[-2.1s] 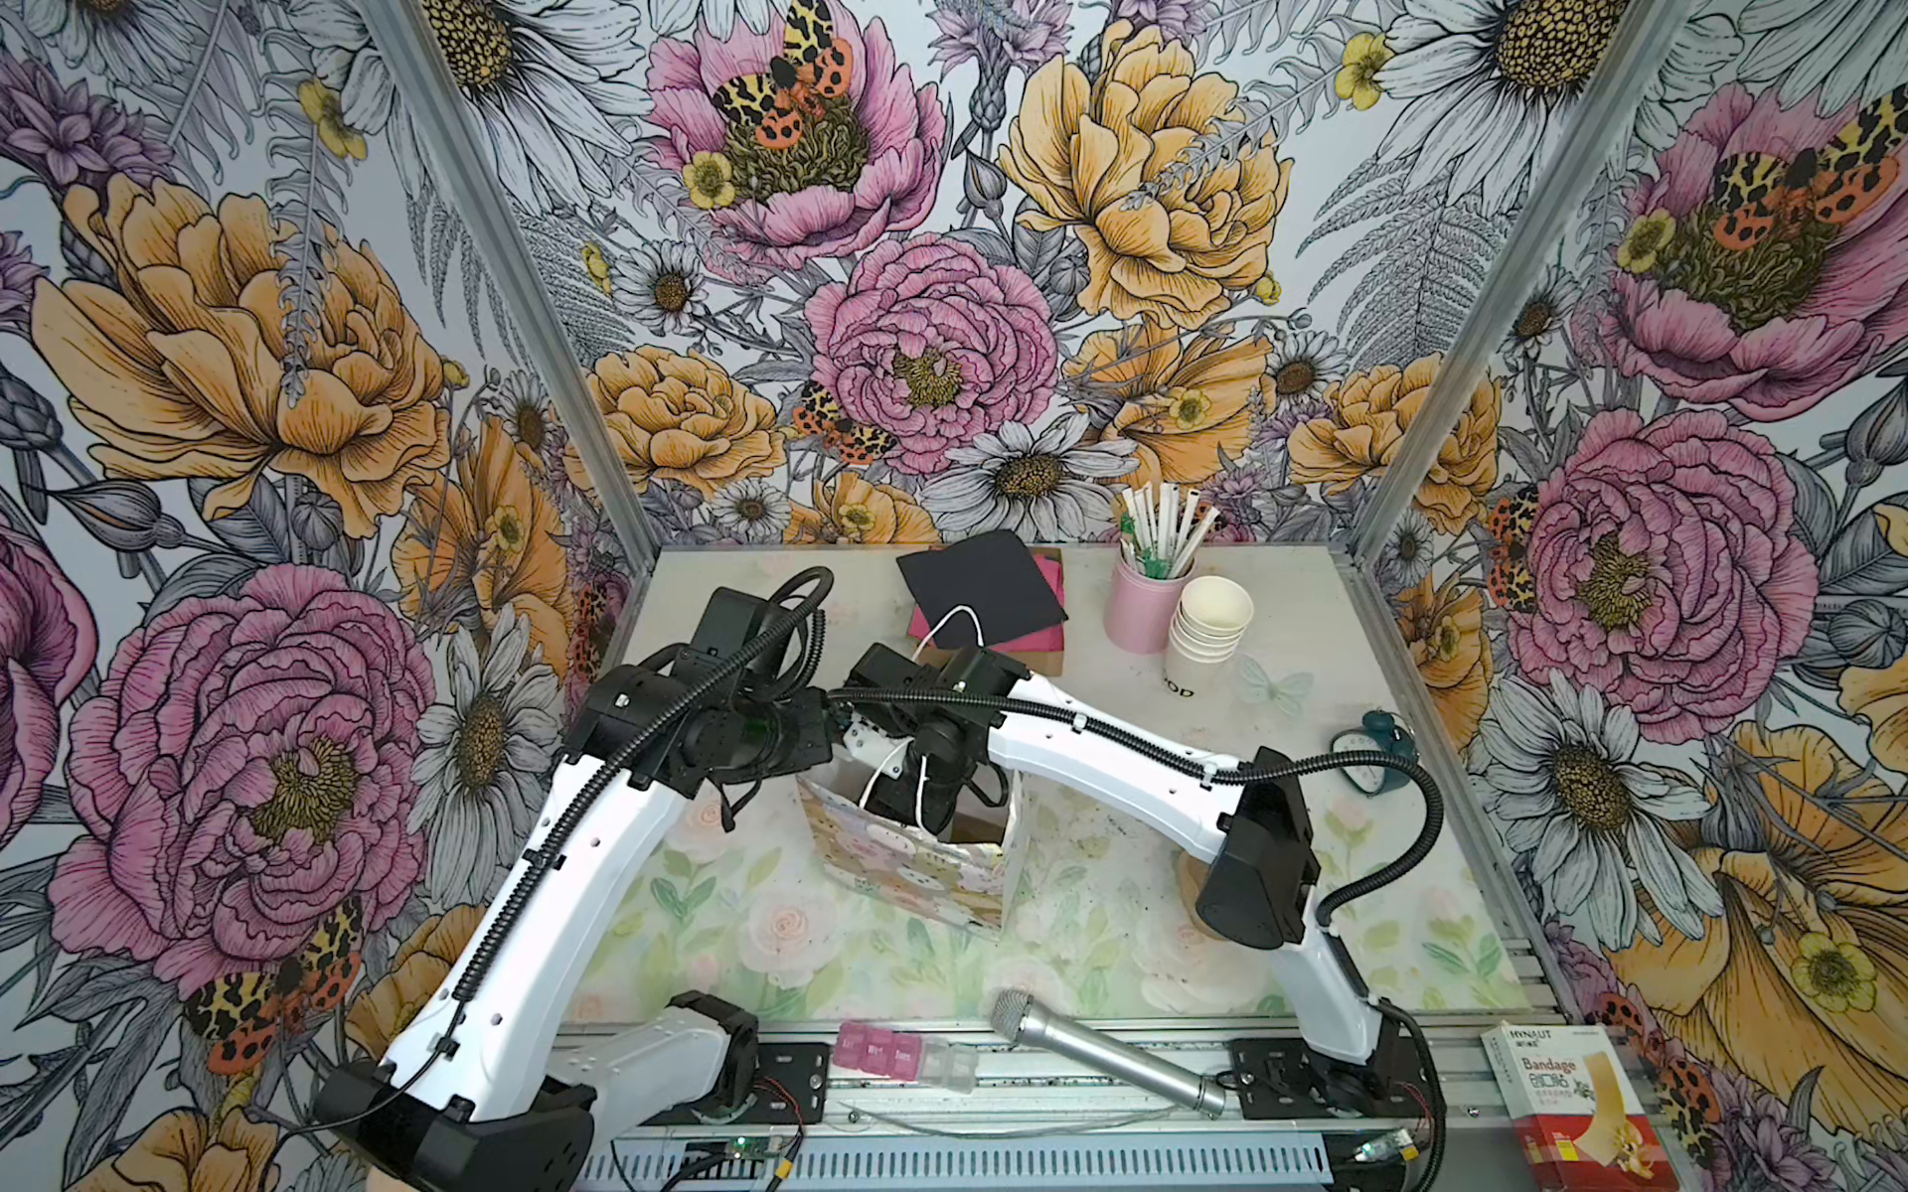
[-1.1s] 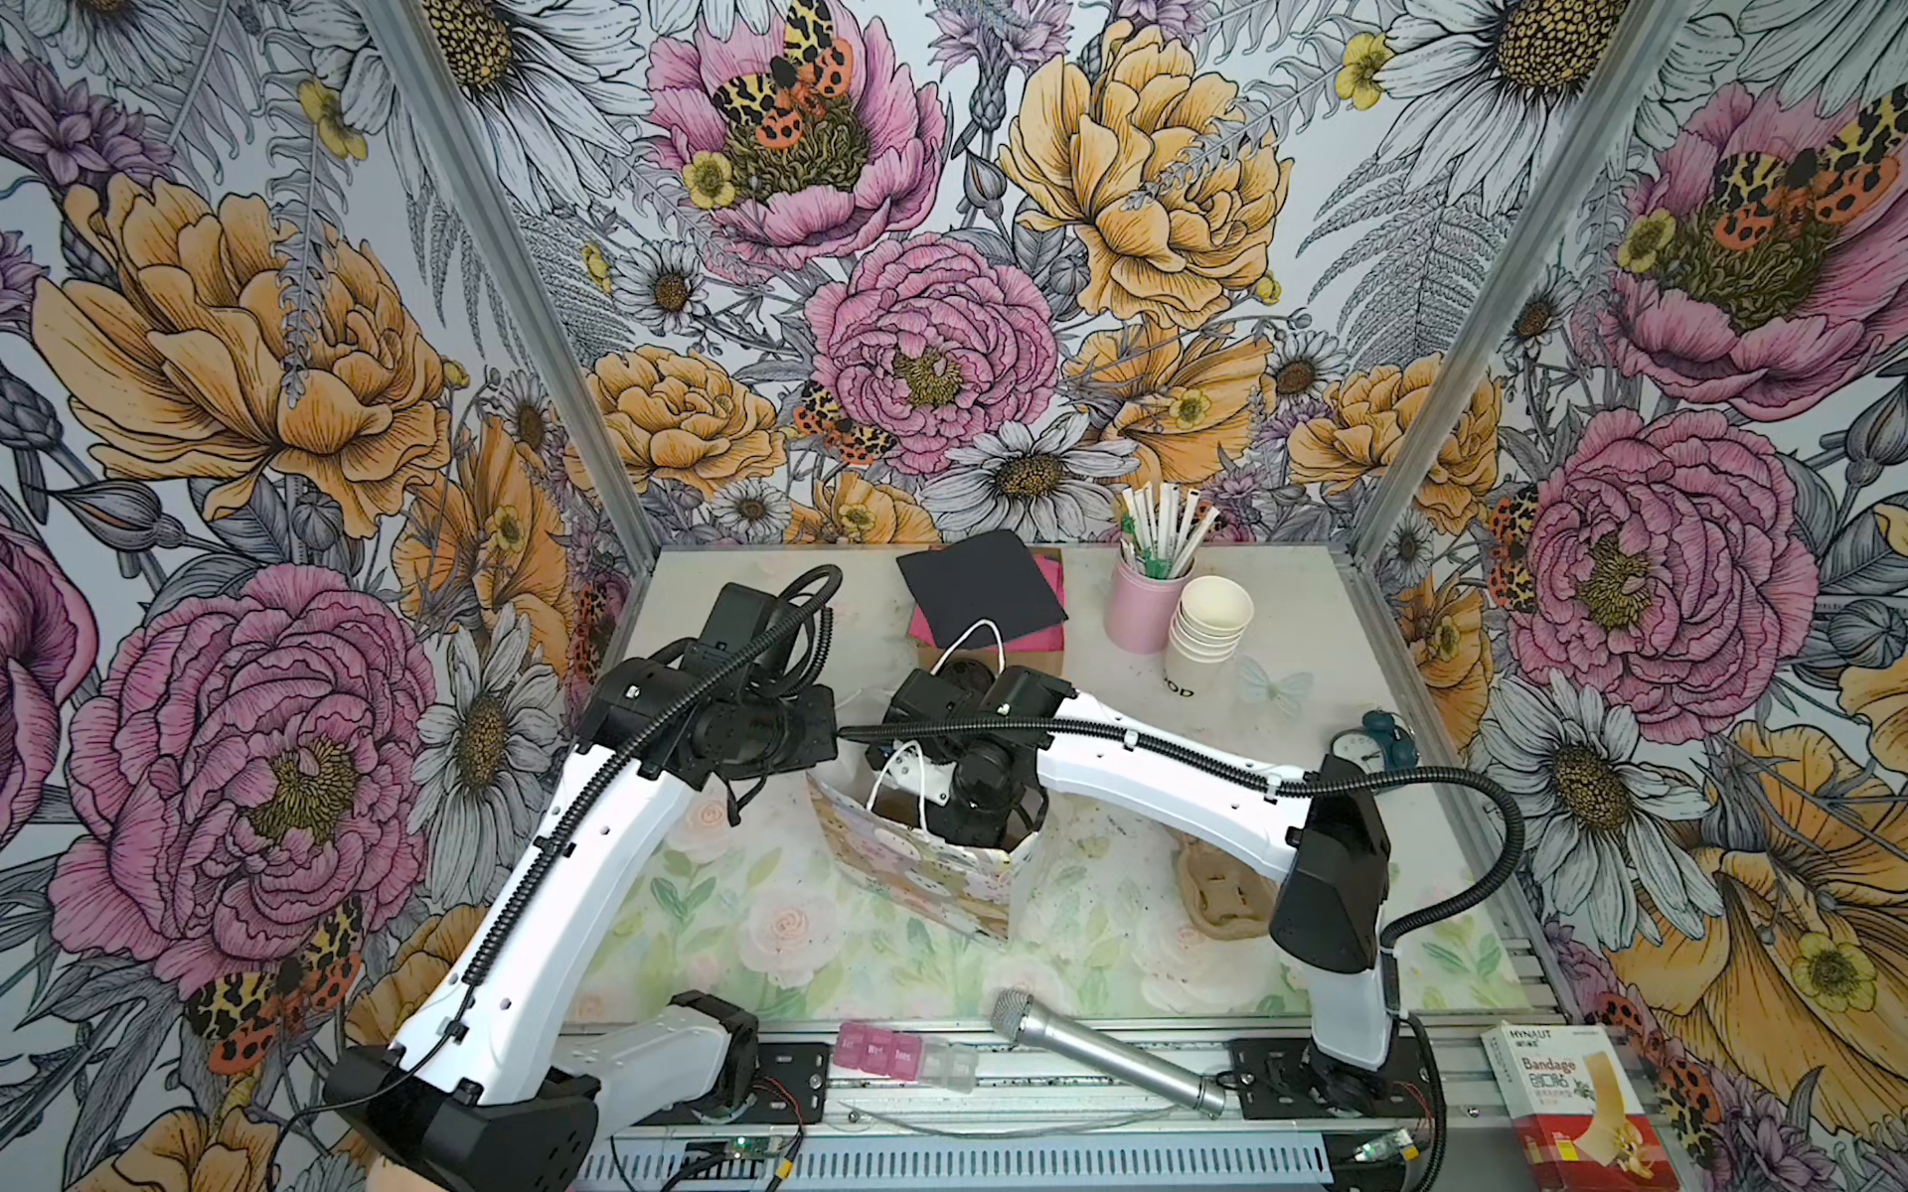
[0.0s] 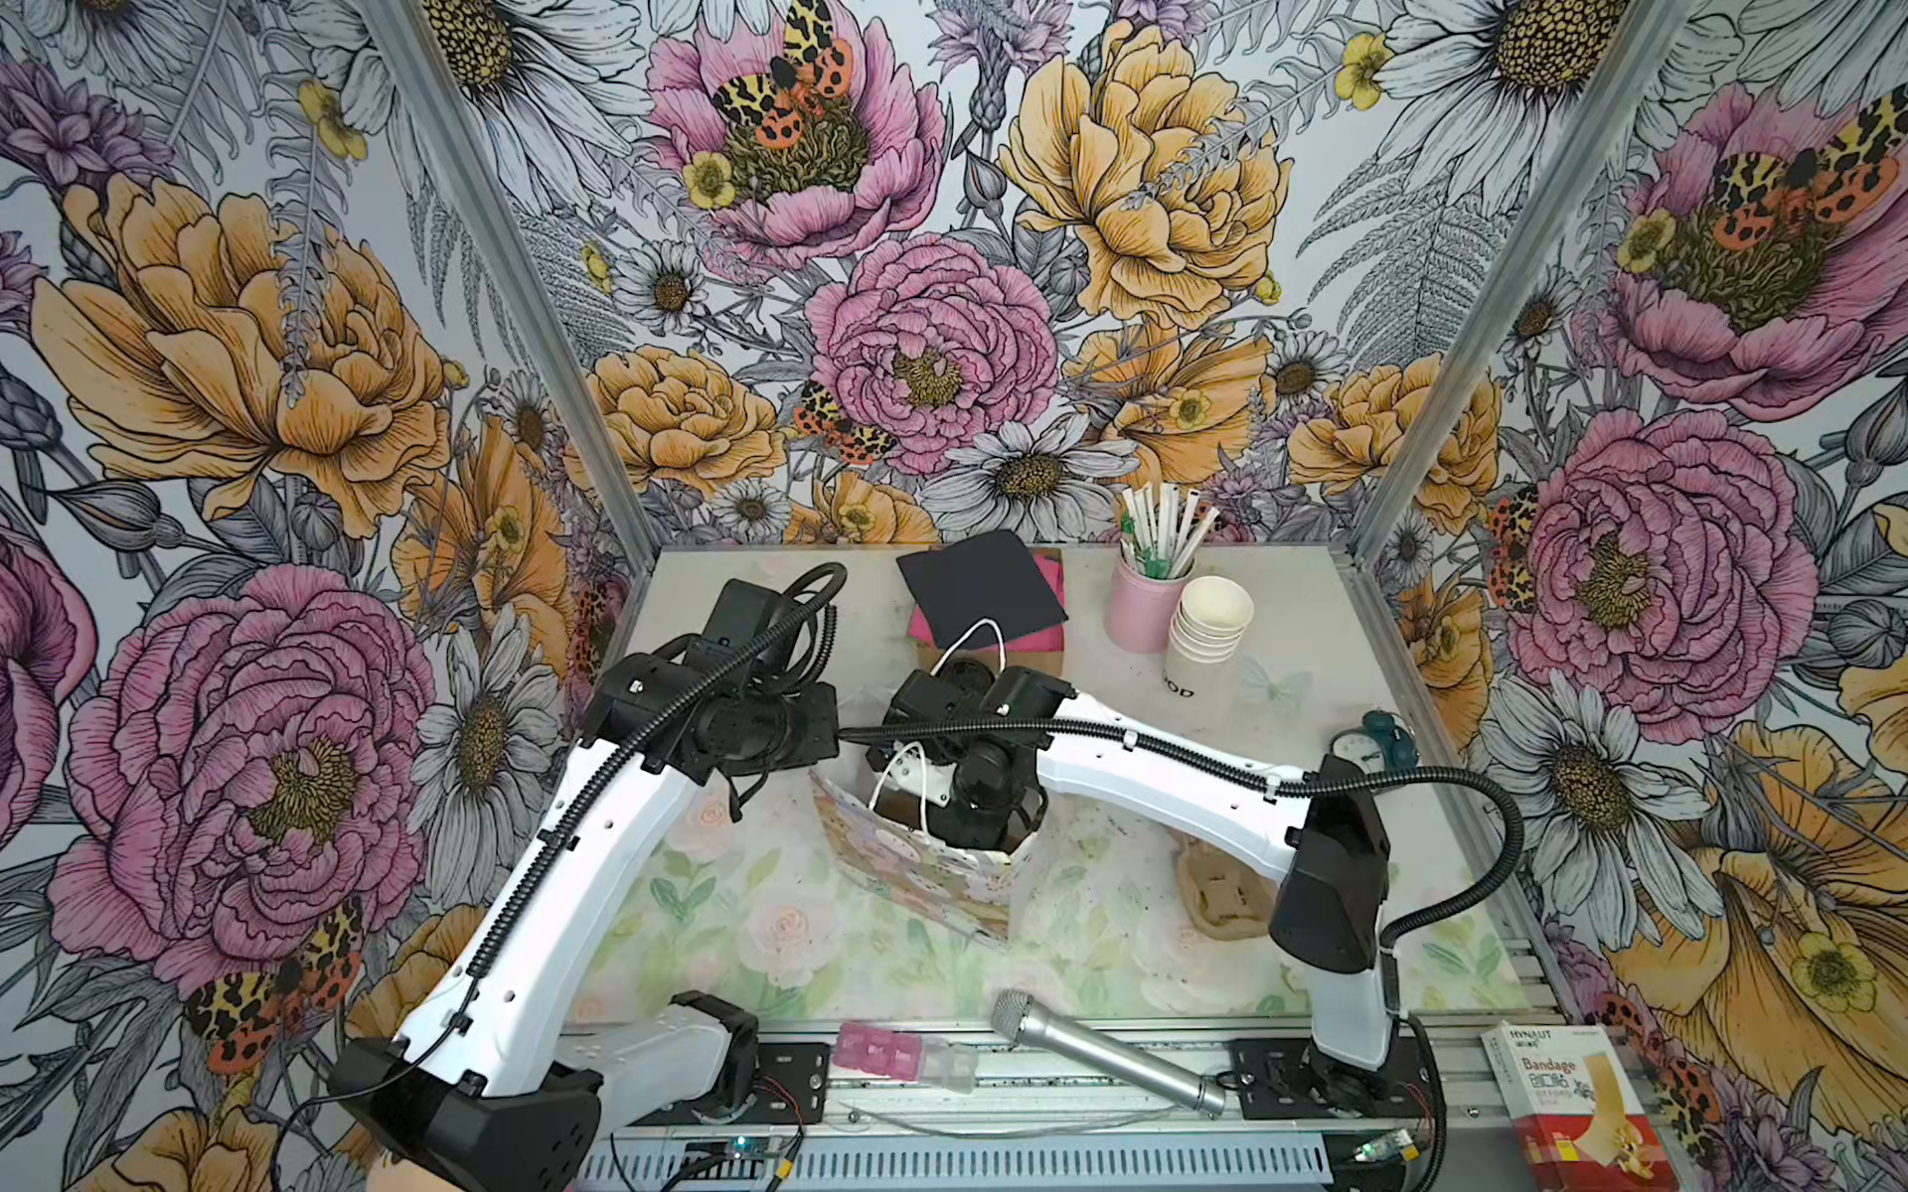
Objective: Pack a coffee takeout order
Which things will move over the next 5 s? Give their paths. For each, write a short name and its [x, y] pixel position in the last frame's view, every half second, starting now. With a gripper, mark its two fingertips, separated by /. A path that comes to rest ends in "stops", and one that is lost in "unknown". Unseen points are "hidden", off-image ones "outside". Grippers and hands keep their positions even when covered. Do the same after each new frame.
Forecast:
right gripper: [948, 849]/[978, 814] [945, 855]/[981, 808] [938, 852]/[974, 805] [931, 849]/[966, 802] [925, 841]/[960, 796] [907, 829]/[946, 787] [903, 811]/[942, 774] [904, 791]/[942, 765] [920, 771]/[954, 773] [928, 769]/[958, 776] [936, 756]/[965, 768]

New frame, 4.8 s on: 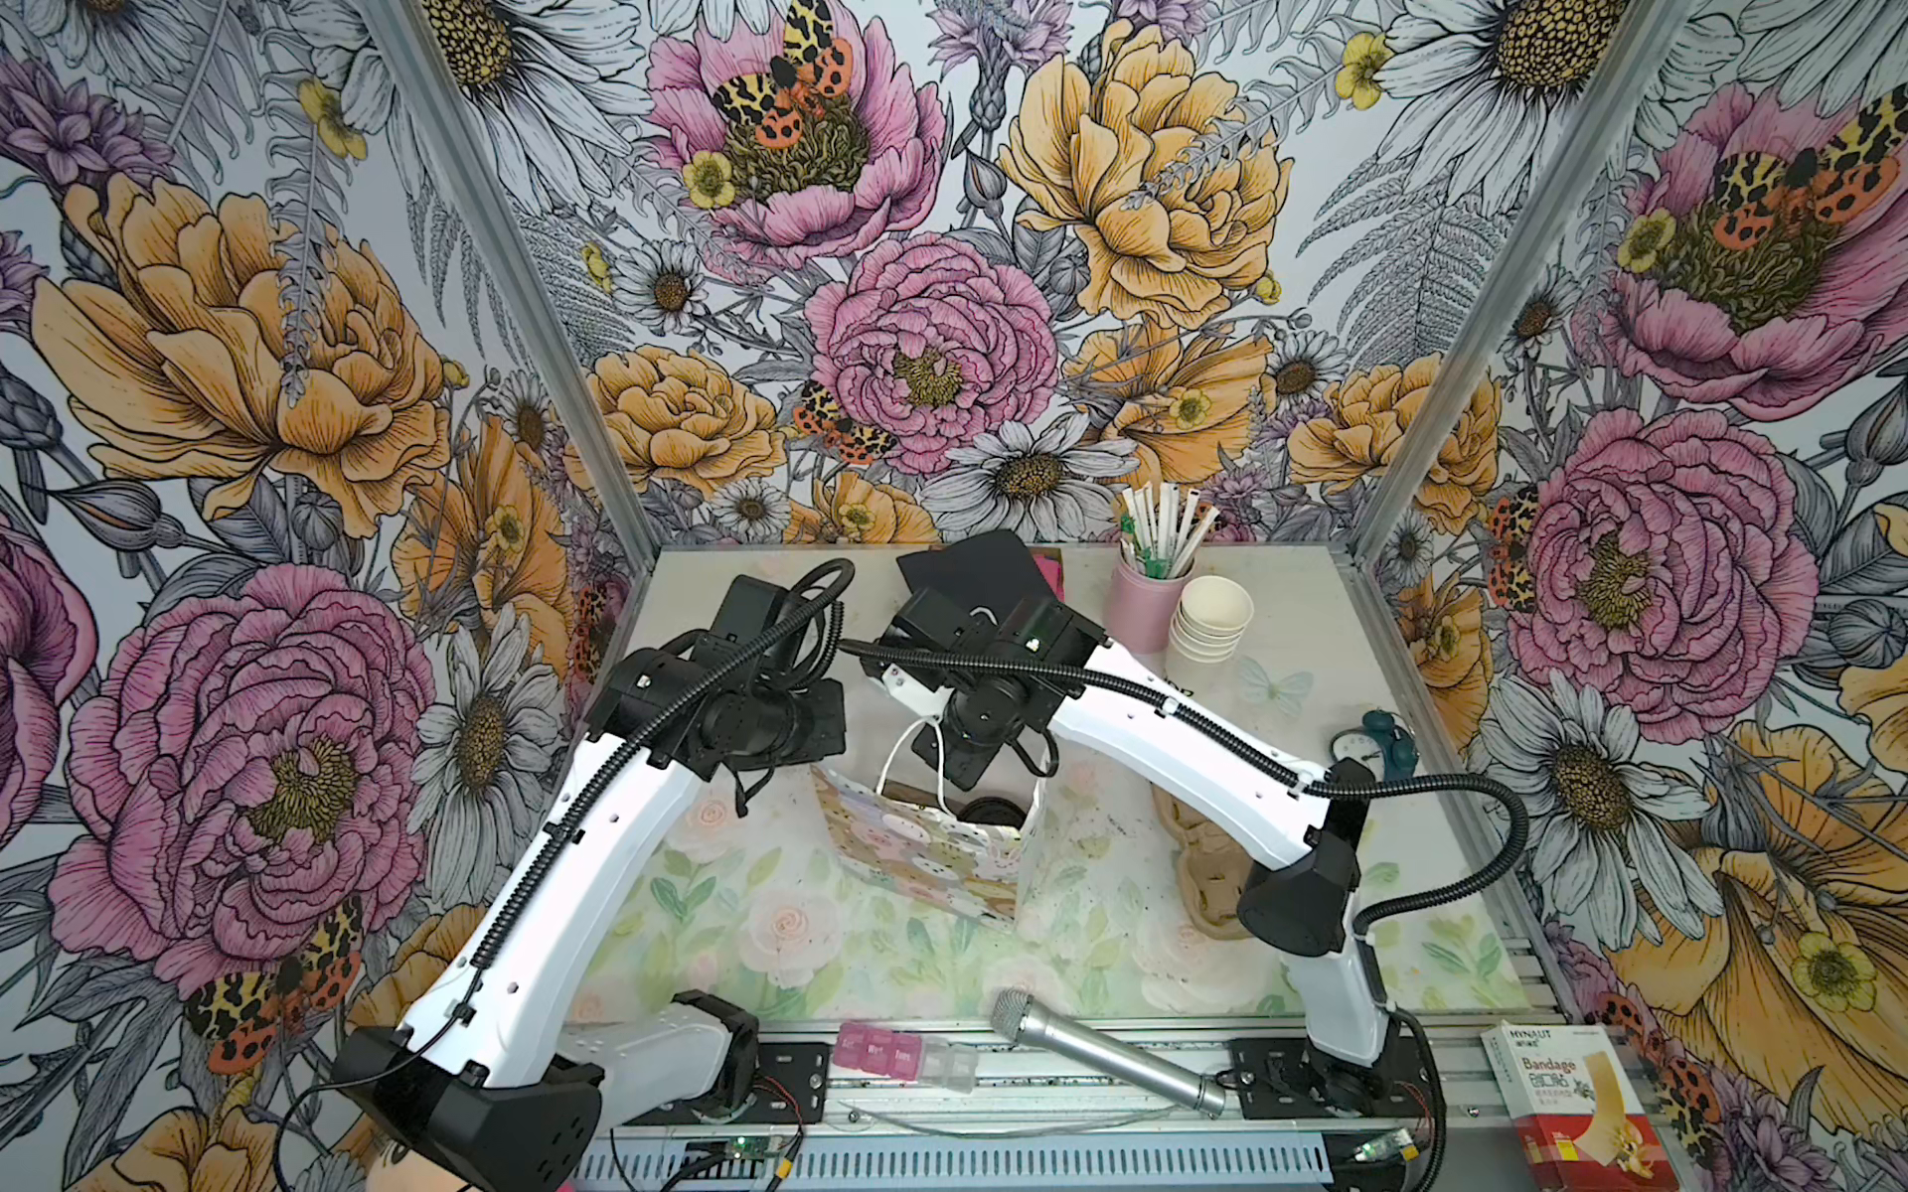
right gripper: [933, 769]/[963, 778] [939, 736]/[969, 754] [1031, 656]/[1051, 654] [1122, 576]/[1133, 554] [1203, 510]/[1206, 473] [1227, 502]/[1234, 473] [1210, 510]/[1222, 480] [1208, 511]/[1220, 481] [1206, 512]/[1218, 482] stops

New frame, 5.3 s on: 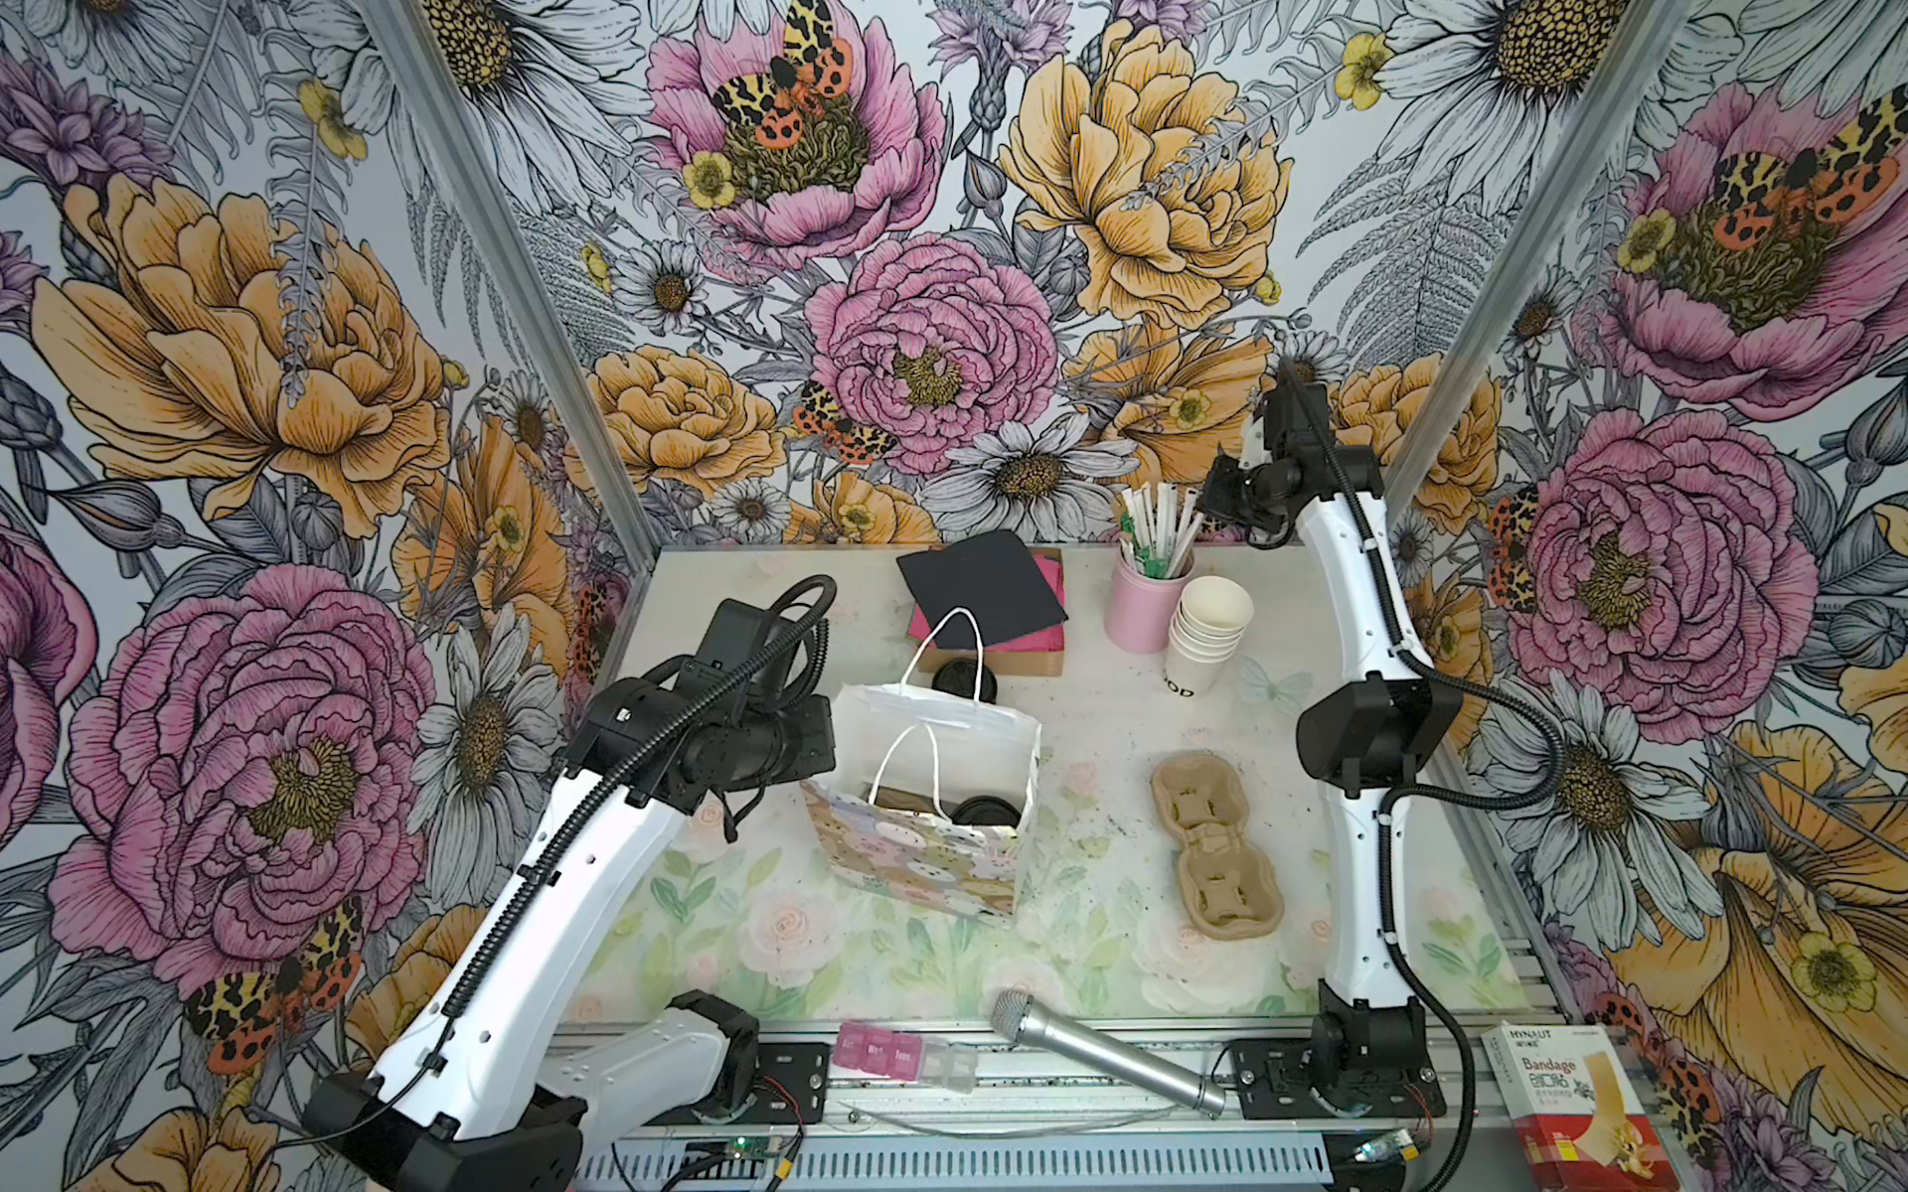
wooden stir stick: [1178, 548] [1178, 548] [1178, 548] [1178, 548] [1178, 548] [1178, 548] [1178, 548] [1178, 548] [1184, 542] [1189, 536] [1207, 501]
right gripper: [1196, 507]/[1204, 492] [1199, 494]/[1208, 479] [1191, 493]/[1200, 473] [1170, 508]/[1179, 482] [1173, 513]/[1182, 488] [1204, 501]/[1213, 475] [1201, 504]/[1210, 480] [1199, 500]/[1205, 491] [1203, 493]/[1209, 486] [1207, 486]/[1213, 480] [1237, 438]/[1243, 432]

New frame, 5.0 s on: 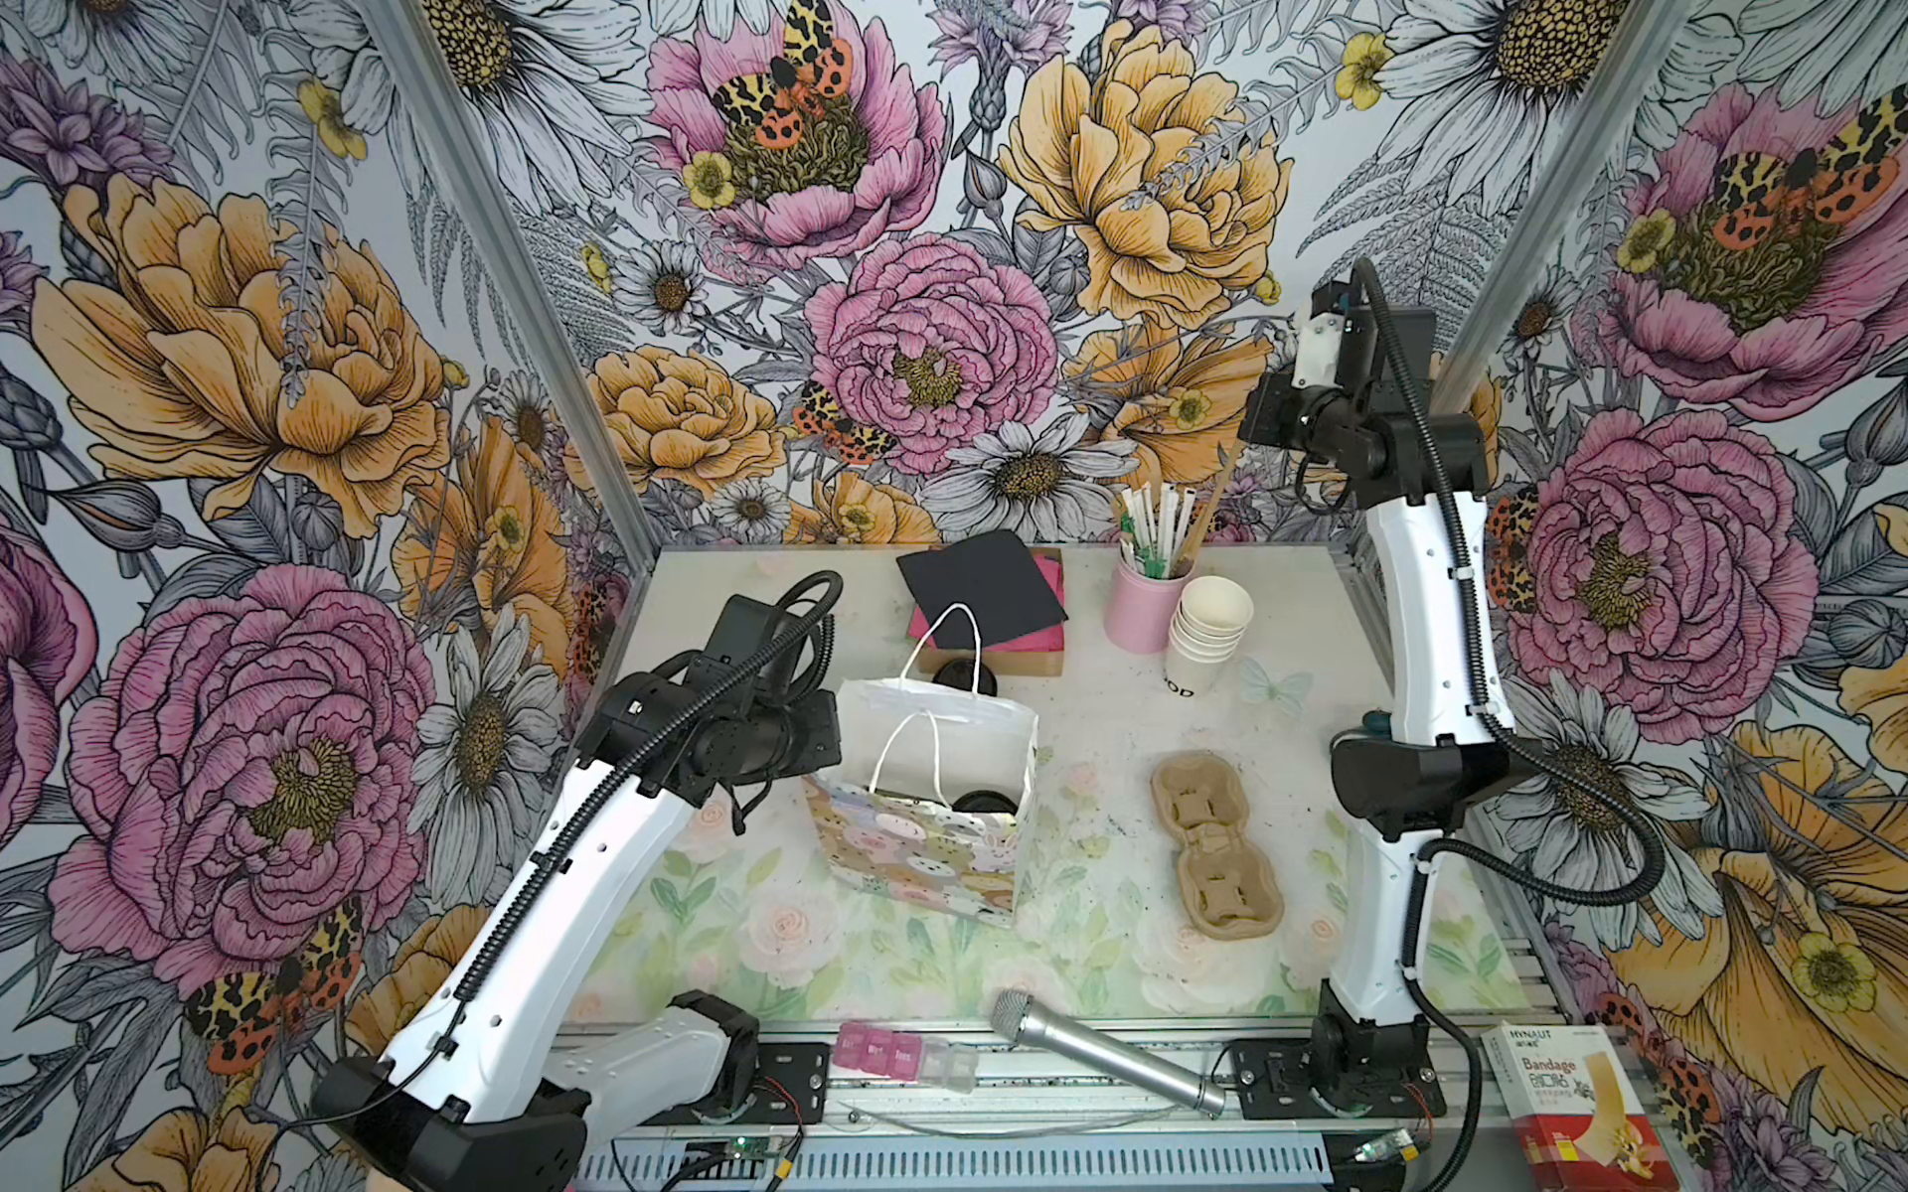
wooden stir stick: [1207, 501] [1201, 486] [1109, 486] [1008, 536] [951, 566] [888, 659] [884, 714] [882, 757] [877, 776] [864, 773] [859, 762]
right gripper: [1237, 438]/[1243, 432] [1240, 419]/[1246, 410] [1154, 402]/[1157, 393] [1046, 444]/[1049, 435] [969, 486]/[972, 477] [888, 569]/[891, 560] [865, 633]/[870, 624] [859, 693]/[865, 684] [863, 726]/[862, 712] [867, 725]/[849, 697] [875, 686]/[849, 654]

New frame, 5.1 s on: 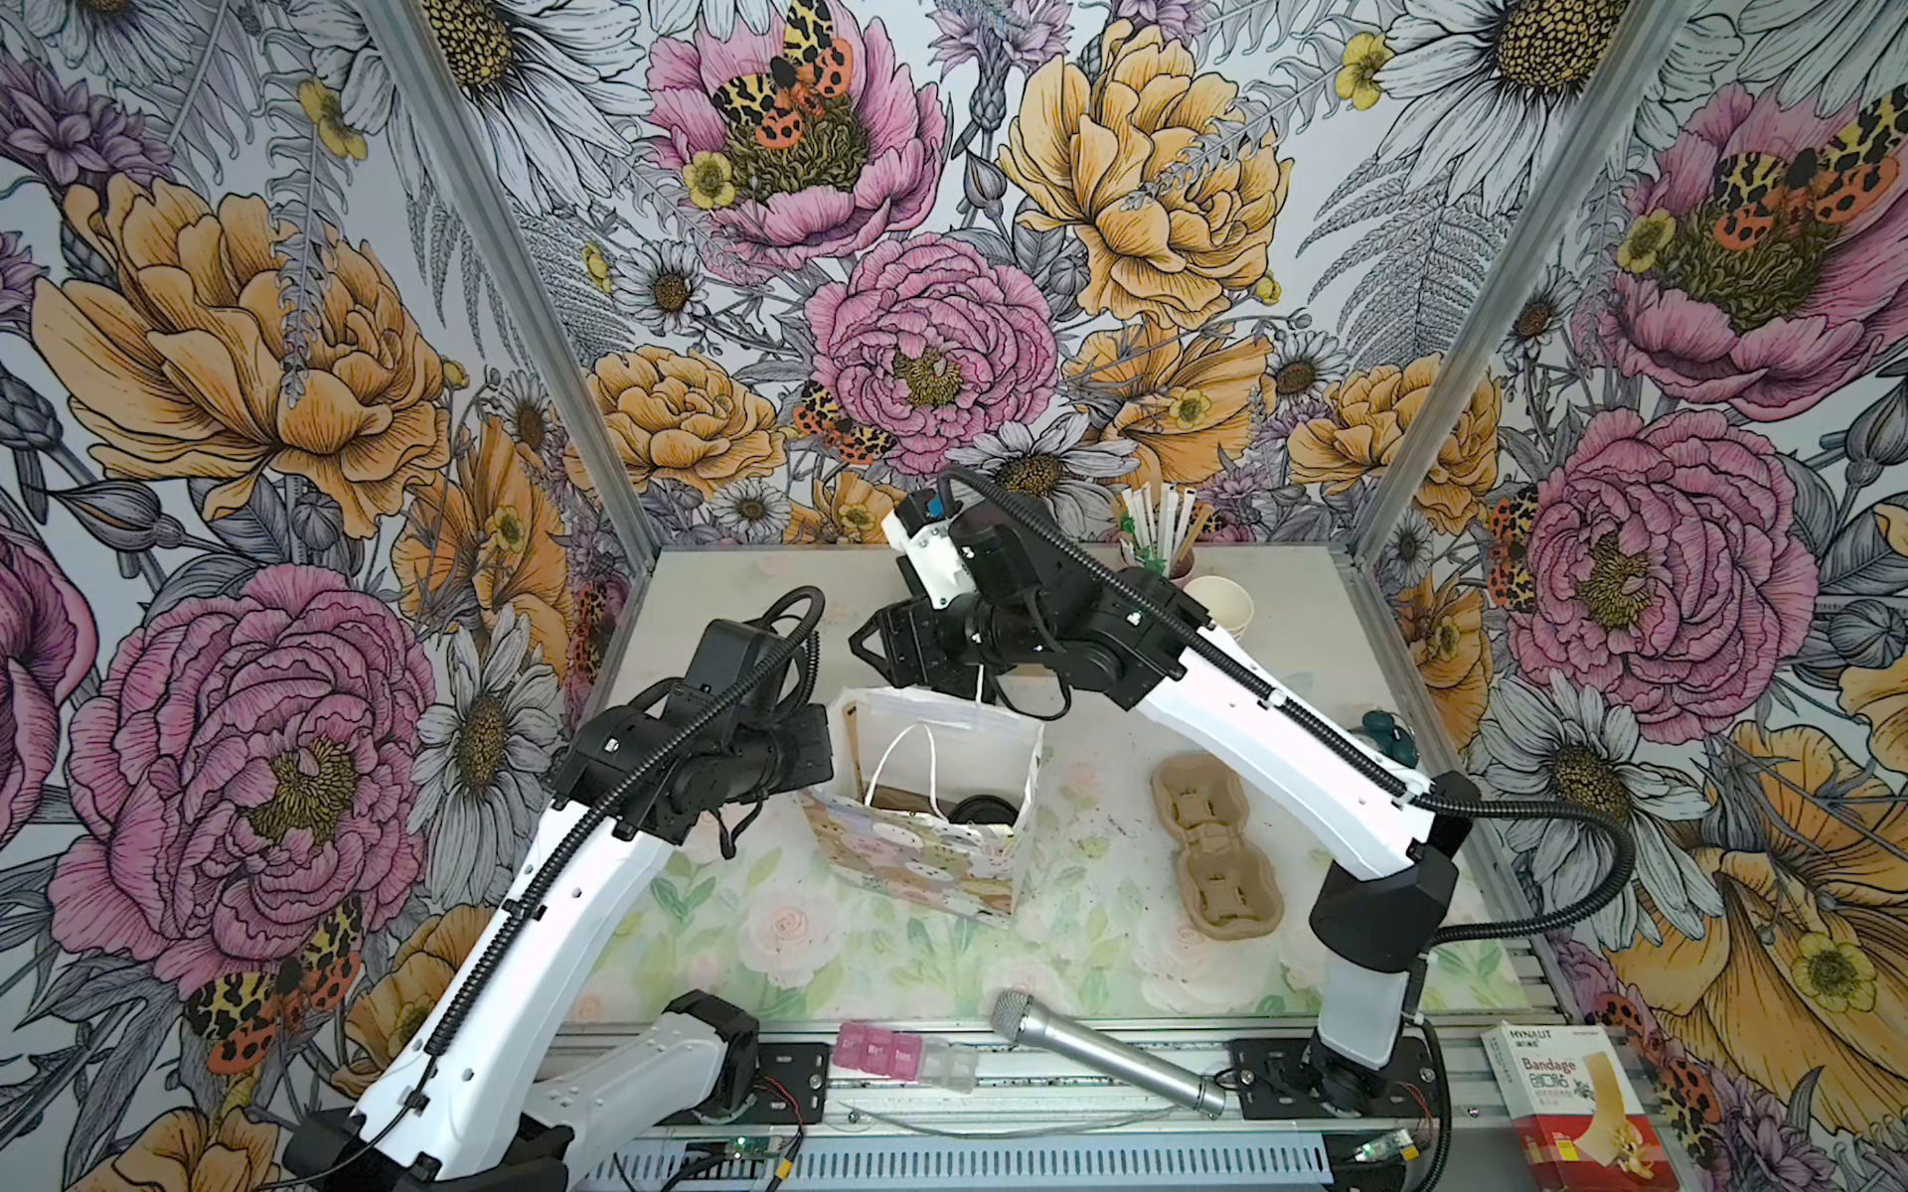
patterned paper bag: [927, 799] [927, 799] [901, 793] [853, 768] [823, 747] stops
coffee cup with black lid: [981, 819] [981, 819] [961, 818] [916, 778] [882, 739] [872, 730] stops
wooden stir stick: [859, 760] [859, 760] [833, 762] [778, 762] [743, 767] stops
brown pulp cup carrier: [936, 817] [936, 817] [915, 814] [871, 789] [844, 766] hidden hidden hidden hidden hidden hidden
left gripper: [832, 760]/[832, 766] [829, 763]/[829, 769] [804, 768]/[804, 774] [758, 767]/[760, 773] [733, 770]/[736, 776] stops
right gripper: [877, 676]/[850, 644] [1109, 548]/[1091, 495] [1083, 583]/[1074, 544] [1022, 601]/[1021, 564] [990, 611]/[987, 580] [990, 617]/[987, 585] [988, 627]/[985, 596] [988, 626]/[985, 605] stops

